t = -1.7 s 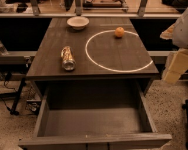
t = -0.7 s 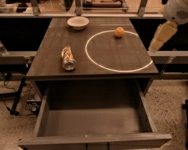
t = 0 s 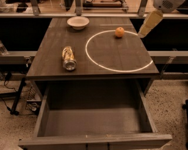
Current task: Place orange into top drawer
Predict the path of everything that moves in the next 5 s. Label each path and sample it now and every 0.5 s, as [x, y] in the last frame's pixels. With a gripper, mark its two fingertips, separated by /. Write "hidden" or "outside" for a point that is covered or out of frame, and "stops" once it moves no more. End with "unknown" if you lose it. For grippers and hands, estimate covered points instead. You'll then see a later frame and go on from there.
orange fruit: [119, 32] [119, 32] [119, 32] [119, 32] [119, 32] [119, 32] [118, 32] [118, 31] [119, 27] [113, 33] [114, 43]
gripper with yellow fingers: [140, 36]/[150, 5] [130, 33]/[139, 14] [122, 31]/[128, 20] [116, 30]/[121, 24] [115, 31]/[119, 26] [115, 32]/[117, 28] [115, 31]/[117, 28] [115, 30]/[116, 27] [115, 25]/[116, 23] [110, 31]/[111, 29] [110, 43]/[113, 36]

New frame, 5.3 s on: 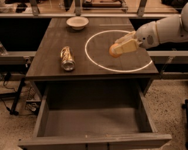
orange fruit: [116, 50] [120, 64] [124, 77] [128, 90] [132, 101] [133, 104] [133, 108] [128, 110] [123, 109] [122, 108] [122, 108]
gripper with yellow fingers: [113, 52]/[116, 42] [117, 66]/[119, 55] [121, 80]/[122, 68] [125, 94]/[125, 81] [129, 106]/[128, 93] [131, 109]/[130, 97] [130, 112]/[131, 101] [125, 114]/[126, 103] [120, 113]/[121, 103] [120, 115]/[122, 97] [123, 117]/[126, 92]

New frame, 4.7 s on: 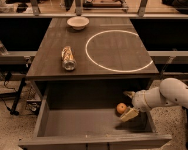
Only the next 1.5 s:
gripper with yellow fingers: [121, 120]/[124, 93] [124, 116]/[127, 92] [133, 98]/[134, 89] [141, 80]/[140, 75]

